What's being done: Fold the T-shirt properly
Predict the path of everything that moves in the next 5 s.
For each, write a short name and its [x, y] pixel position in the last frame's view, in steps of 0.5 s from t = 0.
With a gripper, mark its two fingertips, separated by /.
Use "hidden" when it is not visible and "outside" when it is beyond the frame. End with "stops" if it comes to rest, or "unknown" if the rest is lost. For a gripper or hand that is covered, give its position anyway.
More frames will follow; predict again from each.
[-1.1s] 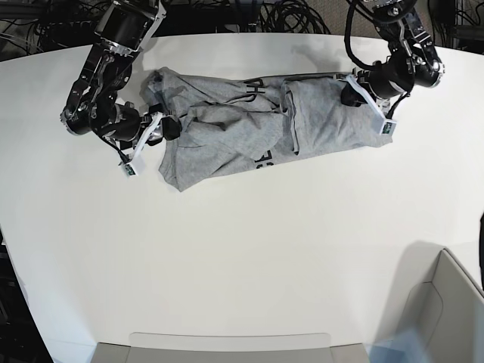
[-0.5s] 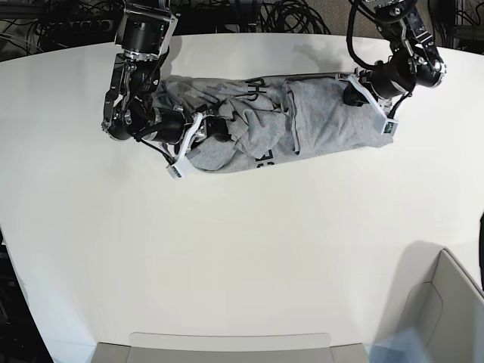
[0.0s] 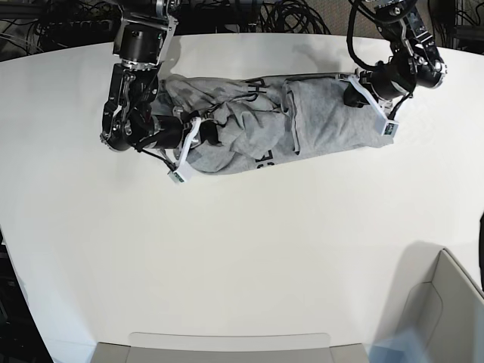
grey T-shirt with black lettering: [274, 121] [208, 146] [217, 149] [244, 148] [261, 148] [261, 151] [265, 143] [265, 141] [274, 143] [285, 148] [289, 153]
robot's left gripper: [346, 100]/[342, 99] [350, 110]/[346, 108] [360, 103]/[356, 101] [366, 89]/[362, 87] [366, 88]/[362, 86] [366, 88]/[362, 86] [363, 104]/[359, 102] [287, 122]/[286, 121] [291, 112]/[291, 112] [310, 171]/[310, 171] [296, 184]/[296, 184]
robot's right gripper: [216, 131]/[212, 133] [133, 159]/[129, 160] [189, 179]/[184, 181] [251, 161]/[246, 163] [286, 144]/[269, 155] [316, 145]/[302, 161] [274, 193]/[264, 200] [209, 196]/[209, 197] [201, 165]/[201, 165] [248, 117]/[248, 117] [229, 128]/[229, 129]

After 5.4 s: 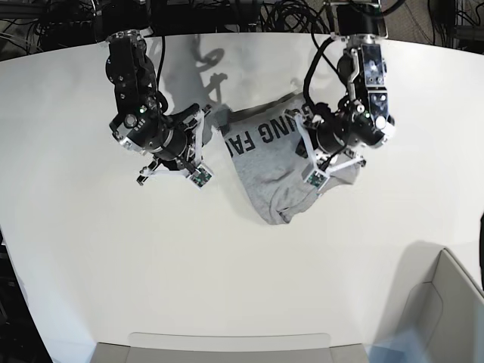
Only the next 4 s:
grey T-shirt with black lettering: [291, 157] [296, 159] [295, 161] [327, 163] [359, 165] [380, 165] [383, 162] stops
robot's left gripper: [298, 150]/[297, 150] [302, 138]/[302, 138] [285, 164]/[285, 164] [258, 140]/[258, 140] [330, 138]/[330, 138] [386, 166]/[386, 166] [392, 62]/[392, 62] outside outside
robot's right gripper: [193, 161]/[193, 161] [240, 141]/[240, 142] [168, 166]/[167, 167] [139, 145]/[139, 145] [143, 144]/[142, 144] [142, 132]/[142, 132] [145, 51]/[144, 51] outside outside

